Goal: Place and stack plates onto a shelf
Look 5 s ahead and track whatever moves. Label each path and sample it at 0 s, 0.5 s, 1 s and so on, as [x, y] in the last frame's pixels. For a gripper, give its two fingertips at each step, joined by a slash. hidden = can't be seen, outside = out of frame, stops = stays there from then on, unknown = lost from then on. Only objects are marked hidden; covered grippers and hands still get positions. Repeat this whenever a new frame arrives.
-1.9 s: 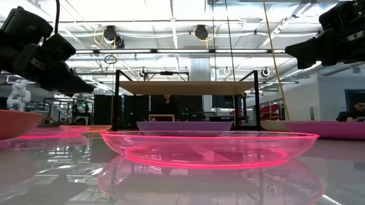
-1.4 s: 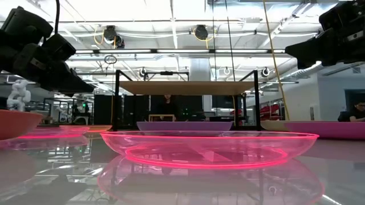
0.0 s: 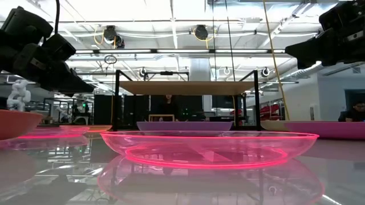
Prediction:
robot's right gripper: [288, 56]/[286, 57] [288, 56]/[286, 57] [288, 56]/[286, 57] [288, 56]/[286, 56] [288, 56]/[286, 57] [288, 56]/[286, 56] [288, 56]/[286, 57] [288, 56]/[286, 56] [287, 23]/[286, 25] outside [274, 11]/[272, 13]

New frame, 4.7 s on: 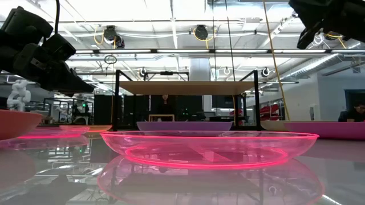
purple plate: [185, 128] [185, 128] [185, 128] [185, 127] [185, 127] [186, 126] [199, 73] [210, 40] [211, 60] [208, 77] [207, 77]
robot's right gripper: outside/[286, 0] [271, 7]/[269, 10] [241, 18]/[240, 19] [220, 60]/[216, 61] [223, 107]/[218, 103] [224, 129]/[220, 124] [210, 87]/[210, 87] [211, 22]/[211, 22] [202, 58]/[202, 58] [202, 76]/[203, 76] [201, 75]/[203, 75]

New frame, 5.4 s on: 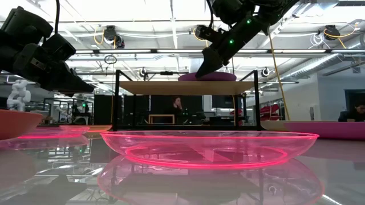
red-orange plate: [11, 124] [11, 124] [11, 124] [11, 124] [11, 124] [11, 124] [11, 124] [11, 124] [11, 124] [11, 124] [32, 102]
robot's left gripper: [93, 91]/[92, 90] [93, 91]/[92, 90] [93, 91]/[92, 90] [93, 91]/[92, 90] [93, 91]/[92, 90] [93, 91]/[92, 90] [103, 36]/[102, 36] outside [101, 43]/[100, 42] [56, 111]/[38, 107] [36, 139]/[8, 137]
robot's right gripper: [200, 74]/[201, 73] [203, 66]/[204, 66] [205, 65]/[207, 64] [218, 25]/[219, 26] [228, 9]/[227, 12] outside/[225, 1] outside outside outside stops

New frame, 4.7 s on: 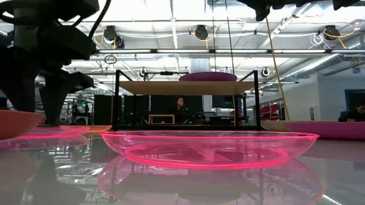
red-orange plate: [11, 124] [47, 87] [82, 50] [147, 29] [196, 39] [201, 65] [200, 71] [200, 71] [200, 71] [202, 70] [205, 73]
robot's left gripper: [53, 124]/[30, 121] [29, 145]/[16, 144] [86, 67]/[85, 66] [156, 22]/[156, 22] [189, 38]/[189, 37] [193, 55]/[194, 54] [185, 29]/[188, 26] [158, 3]/outside [167, 65]/[169, 63] [171, 74]/[173, 72] [173, 72]/[176, 70]

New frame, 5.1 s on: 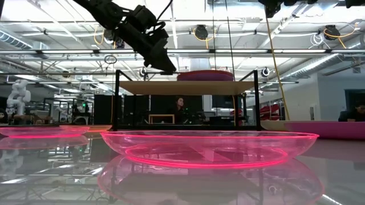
magenta plate: [334, 129] [334, 129] [334, 129] [334, 129] [334, 129] [334, 129] [324, 125] [295, 110] [260, 114] [224, 118] [196, 121]
robot's left gripper: [173, 72]/[175, 70] [162, 17]/[162, 13] outside [133, 13]/[131, 6] [133, 17]/[130, 9] [133, 17]/[131, 10] [133, 18]/[131, 11] [133, 20]/[131, 13] [133, 17]/[131, 10] [133, 20]/[131, 13] [133, 21]/[130, 14]
robot's right gripper: outside [251, 3]/[249, 7] [269, 44]/[267, 47] [295, 92]/[294, 93] [304, 108]/[303, 111] [308, 119]/[308, 120] [314, 126]/[314, 126] [287, 79]/[287, 79] outside [223, 17]/[223, 17] [248, 94]/[238, 94]

